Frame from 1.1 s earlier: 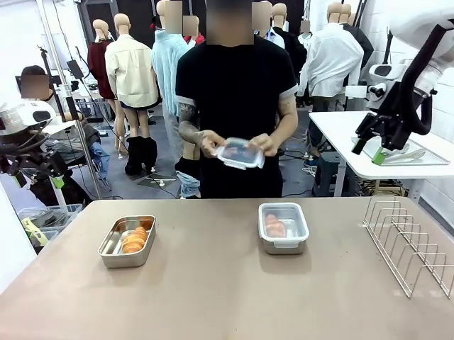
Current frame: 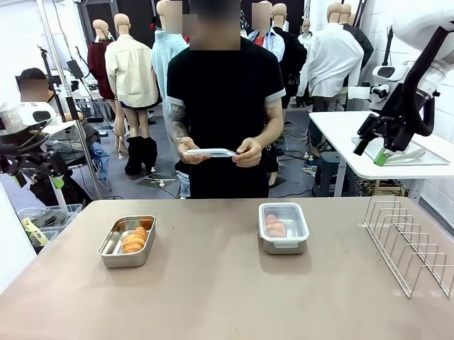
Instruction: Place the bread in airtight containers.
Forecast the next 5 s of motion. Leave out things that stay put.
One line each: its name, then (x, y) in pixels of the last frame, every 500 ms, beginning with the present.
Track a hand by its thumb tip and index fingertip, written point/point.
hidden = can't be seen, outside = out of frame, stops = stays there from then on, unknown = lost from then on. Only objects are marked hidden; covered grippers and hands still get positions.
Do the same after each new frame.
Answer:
clear plastic lid with white rim: (211, 152) (210, 157) (209, 166) (138, 203) (127, 234) (128, 234) (128, 234) (128, 234) (131, 231) stops
hand on the left: (200, 150)/(209, 157) (201, 154)/(204, 161) (202, 163)/(193, 172) (129, 196)/(108, 202) (113, 227)/(94, 234) (116, 227)/(98, 234) (115, 228)/(104, 232) (131, 214)/(122, 223) (144, 208)/(136, 217) (168, 194)/(160, 197) (180, 196)/(175, 201)
hand on the right: (238, 151)/(233, 158) (234, 155)/(232, 162) (223, 162)/(229, 169) (155, 198)/(167, 205) (143, 227)/(160, 234) (144, 227)/(159, 240) (146, 228)/(154, 246) (126, 239)/(124, 260) (121, 242)/(118, 260) (195, 189)/(198, 197) (279, 192)/(283, 198)

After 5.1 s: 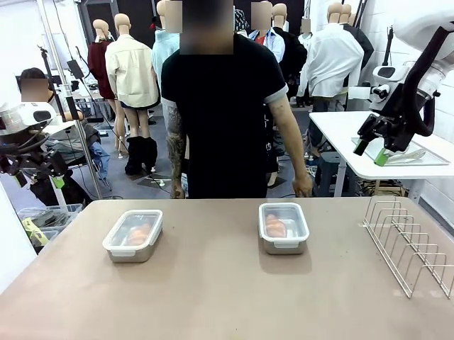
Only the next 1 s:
hand on the left: (182, 198)/(177, 203) (187, 198)/(182, 203) (195, 196)/(191, 203)
hand on the right: (296, 195)/(301, 201) (282, 198)/(287, 204) (288, 197)/(293, 204)

